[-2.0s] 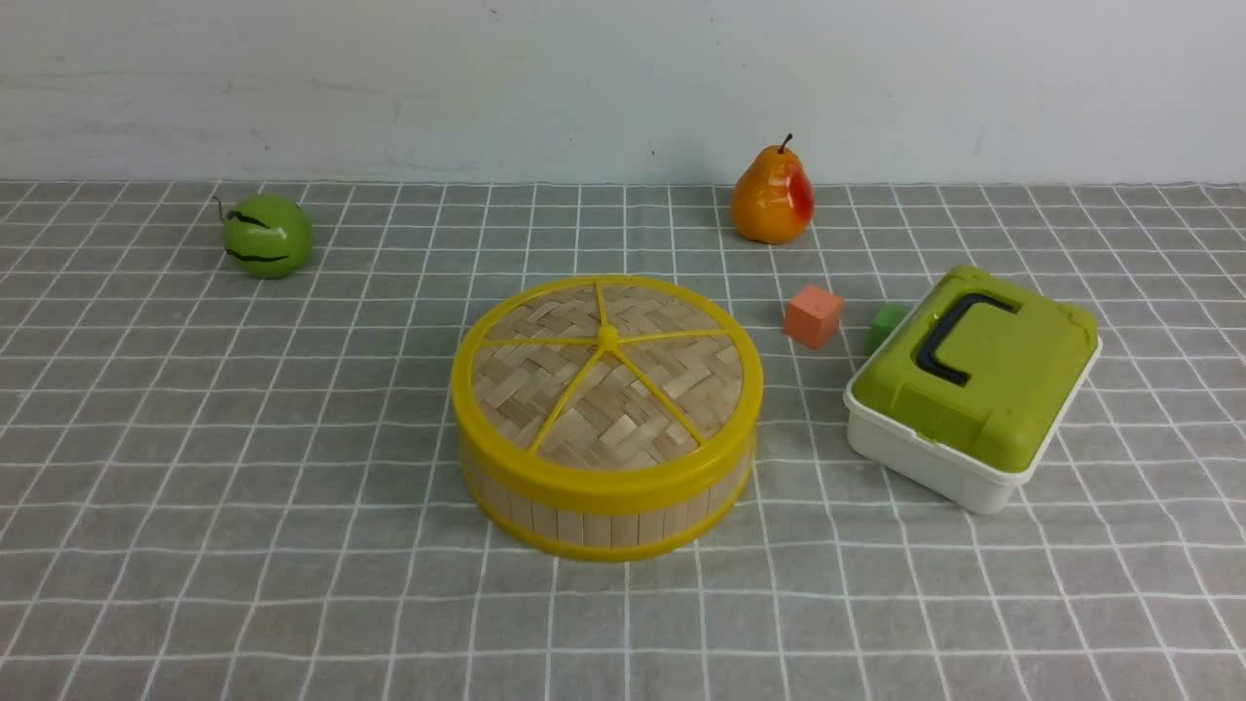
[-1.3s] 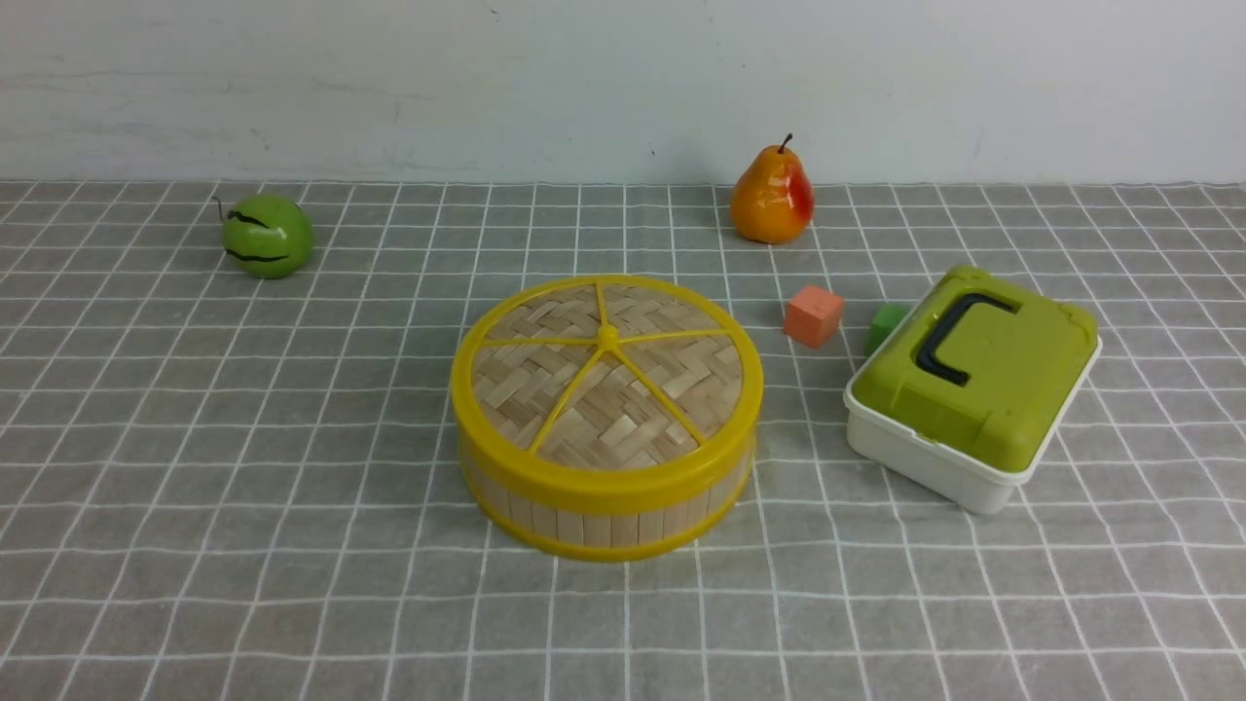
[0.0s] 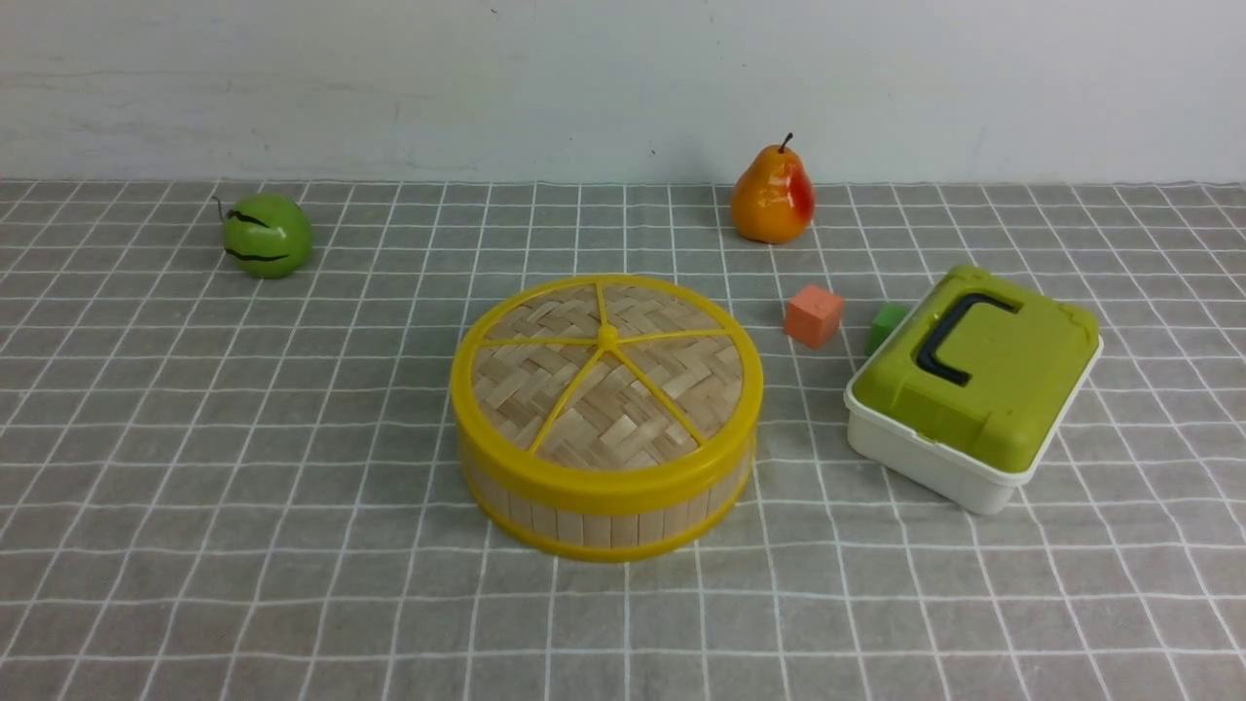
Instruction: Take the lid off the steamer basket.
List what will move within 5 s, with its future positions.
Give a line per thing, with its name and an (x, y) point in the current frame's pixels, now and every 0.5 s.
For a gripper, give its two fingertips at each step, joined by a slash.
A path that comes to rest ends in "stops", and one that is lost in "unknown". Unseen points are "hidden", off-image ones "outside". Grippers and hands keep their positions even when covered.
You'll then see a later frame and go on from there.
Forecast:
yellow-rimmed woven steamer lid: (607, 388) (607, 388) (607, 388) (607, 388) (607, 388) (607, 388) (605, 385) (604, 312) (331, 0) (273, 349) (273, 419)
robot's left gripper: outside outside (90, 23)/(136, 3) (471, 180)/(471, 180) (586, 277)/(604, 280) (589, 309)/(644, 333) (599, 334)/(624, 345) (604, 254)/(622, 261) outside (252, 268)/(272, 269) (261, 358)/(279, 359)

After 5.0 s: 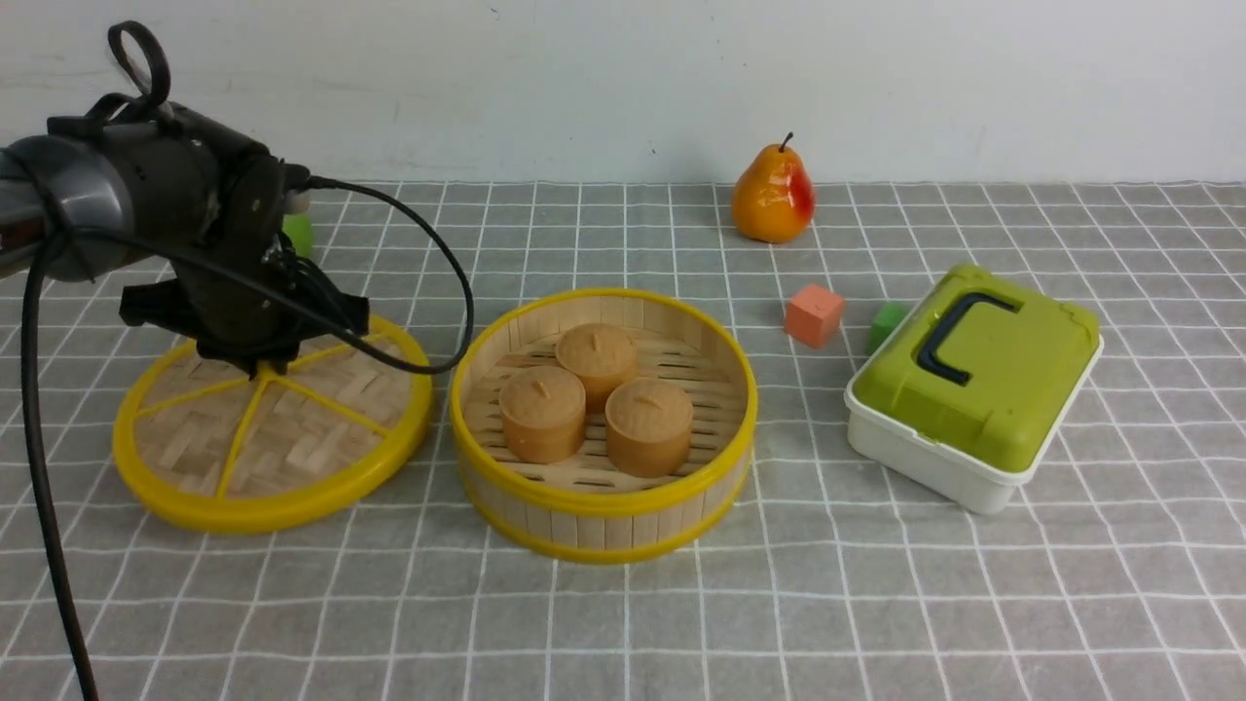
yellow-rimmed woven steamer lid: (273, 419) (280, 424) (287, 429) stops
robot's left gripper: (261, 358)/(279, 359) (275, 376)/(294, 376) (268, 169)/(299, 169) (21, 99)/(21, 99) outside outside outside outside stops

